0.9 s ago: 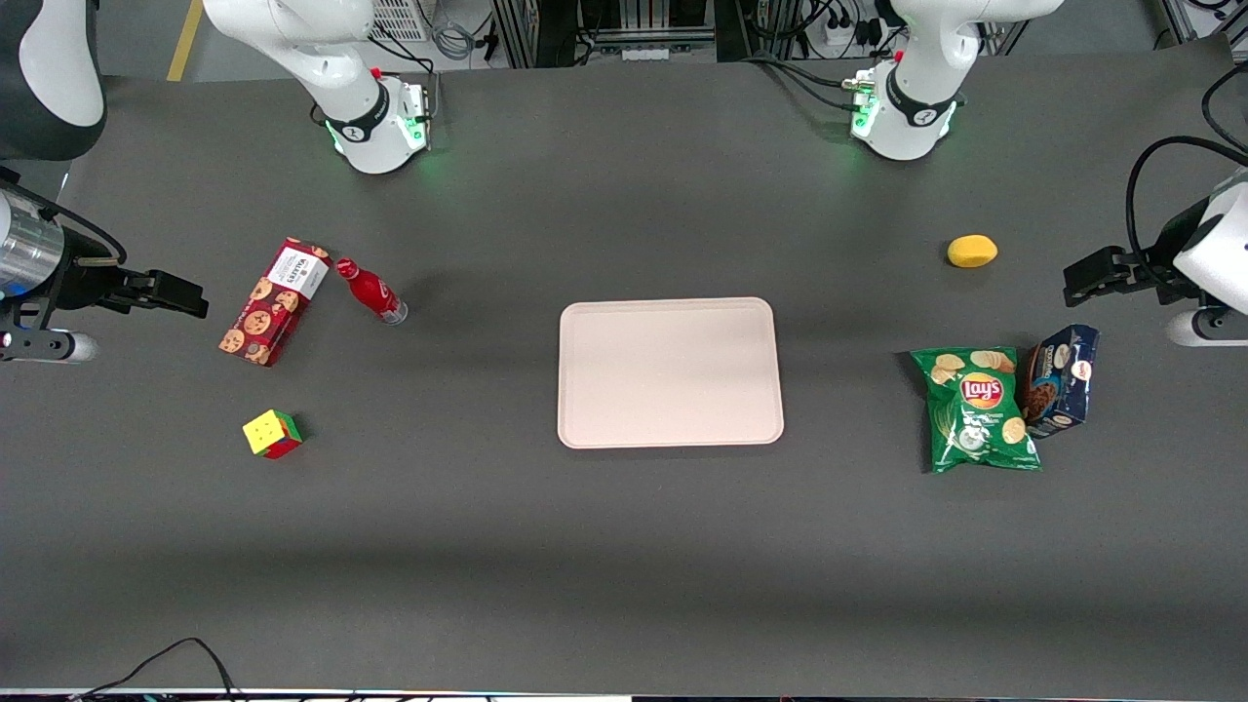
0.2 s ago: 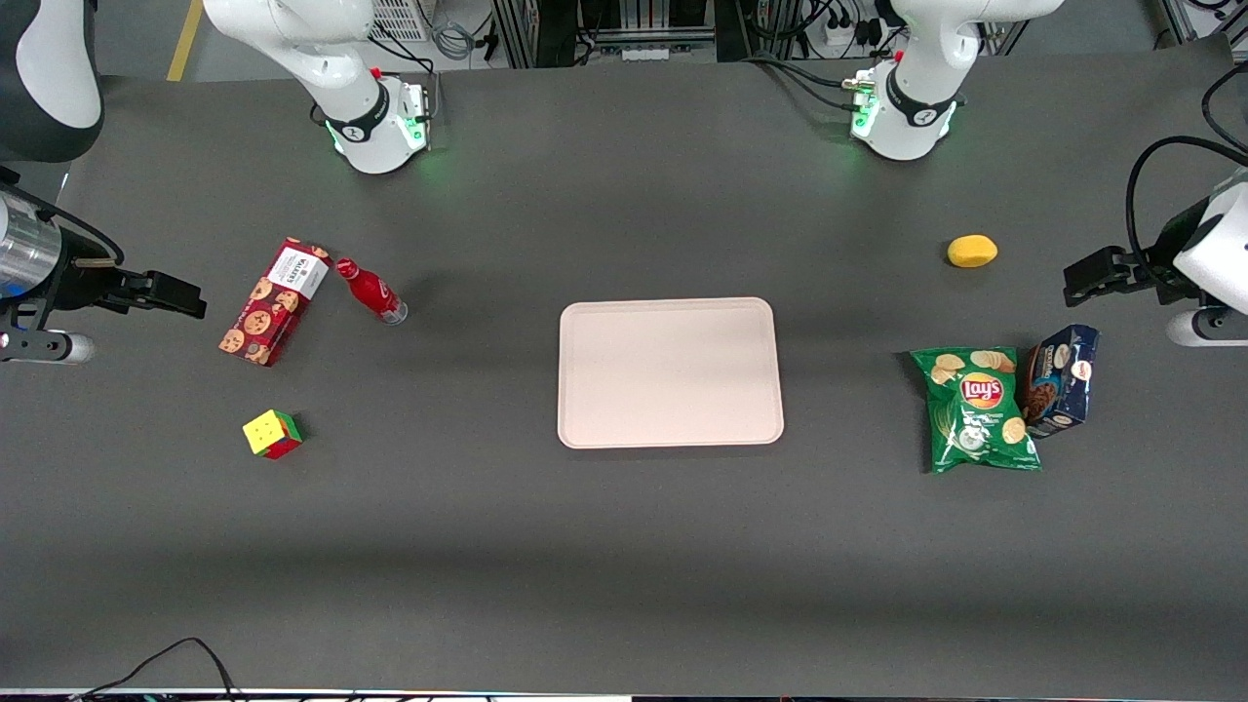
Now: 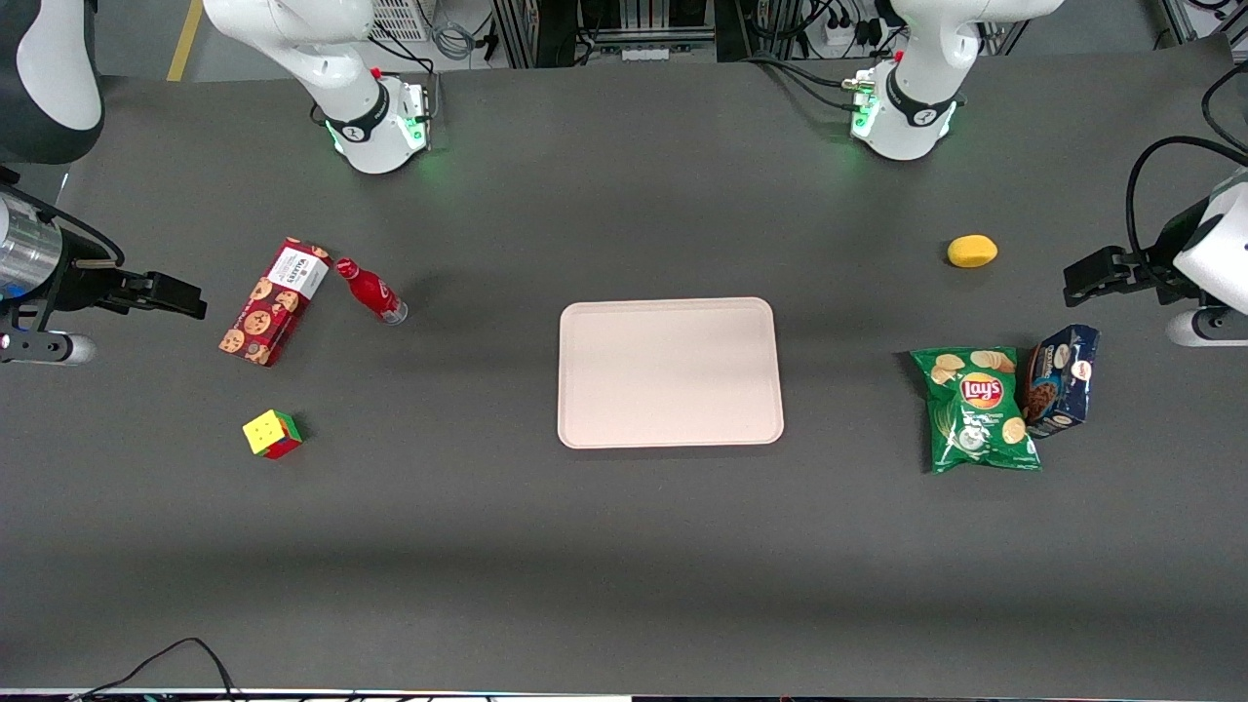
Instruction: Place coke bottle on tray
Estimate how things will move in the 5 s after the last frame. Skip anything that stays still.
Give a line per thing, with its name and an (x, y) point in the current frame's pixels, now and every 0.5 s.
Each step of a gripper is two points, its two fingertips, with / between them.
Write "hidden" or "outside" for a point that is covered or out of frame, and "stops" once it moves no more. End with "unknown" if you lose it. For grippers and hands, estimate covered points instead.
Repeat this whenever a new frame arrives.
red coke bottle: (372, 291) (372, 291) (372, 291) (372, 291) (372, 291) (372, 291) (372, 291) (372, 294) (365, 293) (347, 293) (369, 290)
gripper: (133, 308)/(203, 313) (159, 300)/(230, 301) (238, 286)/(307, 277) (289, 302)/(350, 293) (320, 296)/(374, 287) (322, 292)/(375, 282) (327, 291)/(375, 280) (344, 289)/(364, 285) (337, 287)/(357, 282) (286, 279)/(310, 272) (324, 283)/(349, 274)

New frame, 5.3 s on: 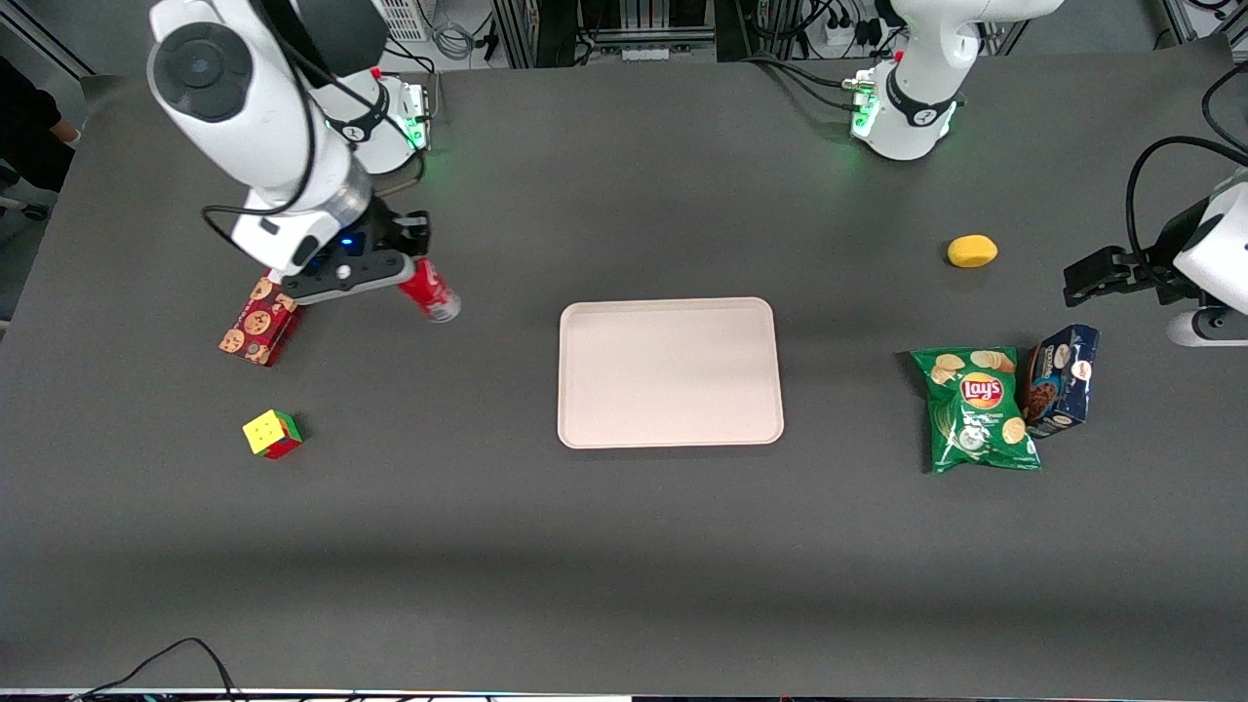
red coke bottle: (425, 287) (517, 300) (570, 331) (583, 350) stops
gripper: (385, 272)/(410, 266) (496, 273)/(521, 272) (548, 324)/(572, 323) (569, 342)/(591, 342) (572, 349)/(593, 349) (572, 351)/(593, 350) (562, 353)/(607, 353) (557, 354)/(613, 354) (495, 336)/(561, 324) (371, 293)/(439, 284) (185, 320)/(252, 329)

